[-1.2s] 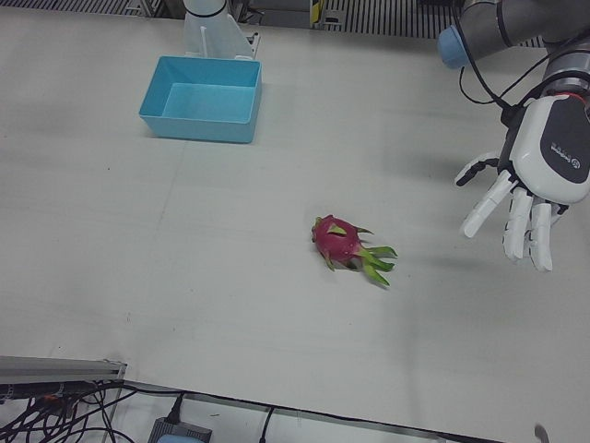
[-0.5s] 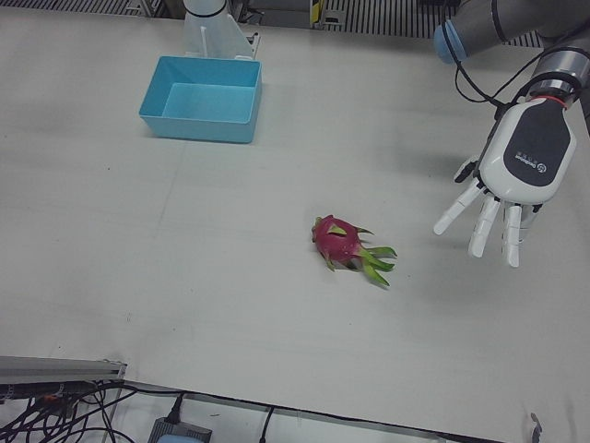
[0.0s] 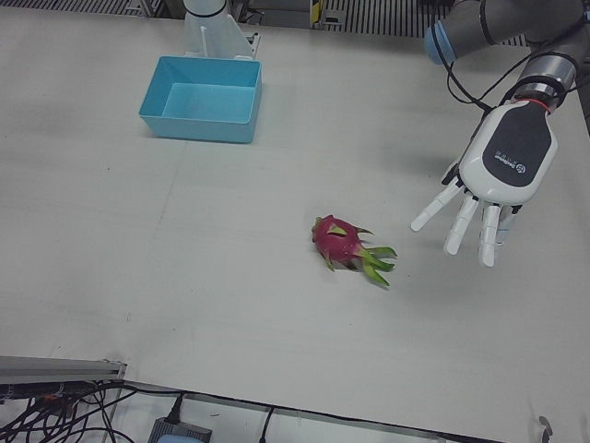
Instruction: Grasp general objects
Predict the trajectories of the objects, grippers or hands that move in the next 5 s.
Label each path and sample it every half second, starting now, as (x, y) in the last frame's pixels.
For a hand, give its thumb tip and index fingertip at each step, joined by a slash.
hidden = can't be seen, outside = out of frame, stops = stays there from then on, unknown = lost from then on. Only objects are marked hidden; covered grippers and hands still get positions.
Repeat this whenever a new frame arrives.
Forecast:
five-fingered robot hand: (443, 182)/(414, 227) (442, 184)/(398, 225) (423, 189)/(372, 224) (388, 196)/(338, 226) (354, 203)/(304, 228) (342, 210)/(293, 235) (343, 217)/(294, 245) (346, 220)/(297, 252) (349, 222)/(301, 258) (347, 224)/(304, 263) (344, 226)/(307, 269)

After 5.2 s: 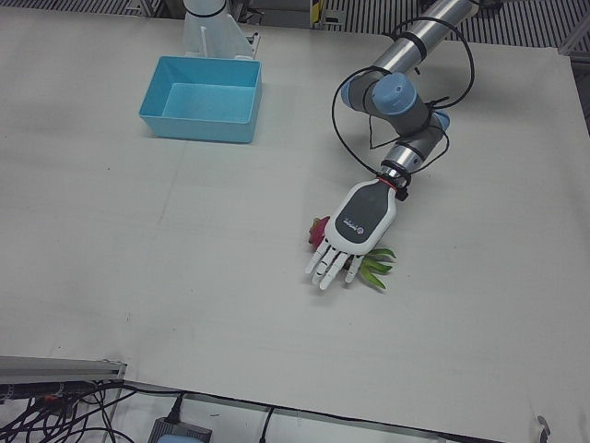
pink dragon fruit with green leaves: (345, 249) (344, 245) (344, 241) (310, 202) (268, 156) (226, 110) (213, 85) (205, 71) (209, 84) (214, 97) (219, 97)
five-fingered robot hand: (343, 226)/(308, 271) (341, 225)/(313, 264) (339, 224)/(318, 256) (308, 188)/(283, 216) (271, 146)/(240, 170) (234, 104)/(197, 123) (220, 83)/(183, 98) (210, 69)/(171, 78) (205, 70)/(161, 70) (201, 71)/(150, 62) (210, 87)/(154, 78)

